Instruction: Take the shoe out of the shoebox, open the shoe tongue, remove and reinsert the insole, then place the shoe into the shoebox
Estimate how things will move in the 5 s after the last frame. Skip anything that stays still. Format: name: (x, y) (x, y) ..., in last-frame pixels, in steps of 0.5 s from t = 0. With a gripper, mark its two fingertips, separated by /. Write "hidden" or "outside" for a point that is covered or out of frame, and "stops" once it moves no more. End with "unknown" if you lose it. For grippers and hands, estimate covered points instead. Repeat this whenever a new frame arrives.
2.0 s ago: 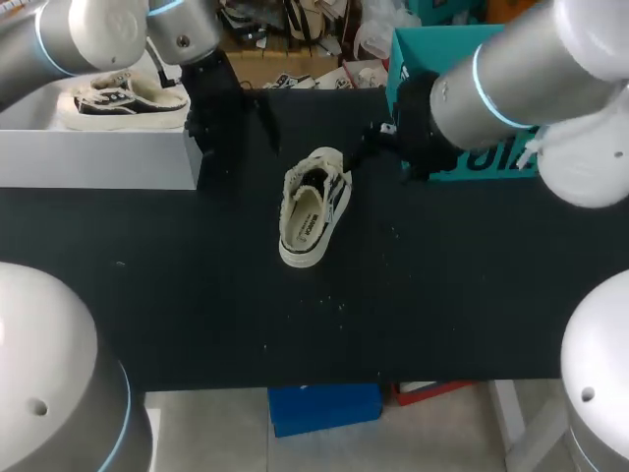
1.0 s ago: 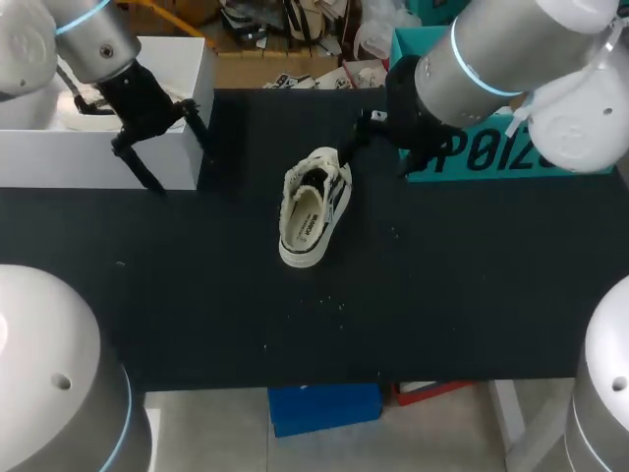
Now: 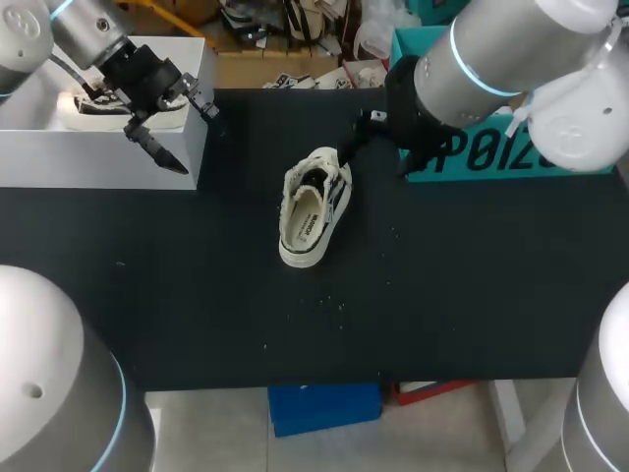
black and white canvas sneaker: (314, 207) (314, 207) (314, 207) (314, 207) (314, 207) (314, 207) (314, 207) (314, 207) (314, 207) (313, 206) (341, 162)
robot's left gripper: (222, 137)/(190, 172) (196, 149)/(173, 187) (175, 168)/(161, 211) stops
robot's right gripper: (342, 162)/(393, 171) (342, 161)/(393, 171) (342, 162)/(393, 171) (321, 170)/(372, 159) (300, 170)/(352, 158) (276, 167)/(327, 164) (303, 177)/(343, 174) (317, 184)/(356, 181) (323, 203)/(357, 202) (324, 194)/(326, 194) (351, 140)/(351, 140)

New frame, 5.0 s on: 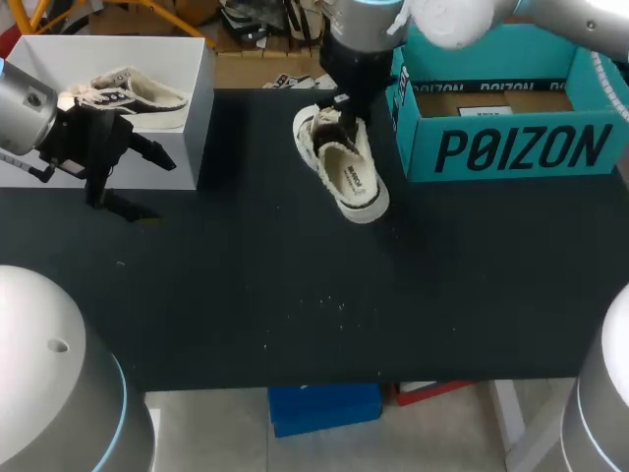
black and white canvas sneaker: (341, 162) (377, 120) (385, 108) (436, 80) (492, 57) (509, 61) (503, 82) (503, 91) (501, 103) (499, 117) (497, 123)
robot's right gripper: (351, 140)/(351, 140) (384, 94)/(384, 94) (380, 90)/(380, 89) (428, 58)/(428, 58) (495, 30)/(494, 30) (508, 42)/(508, 41) (503, 67)/(503, 67) (503, 75)/(503, 75) (499, 92)/(499, 92) (493, 109)/(492, 109) (498, 113)/(494, 105)

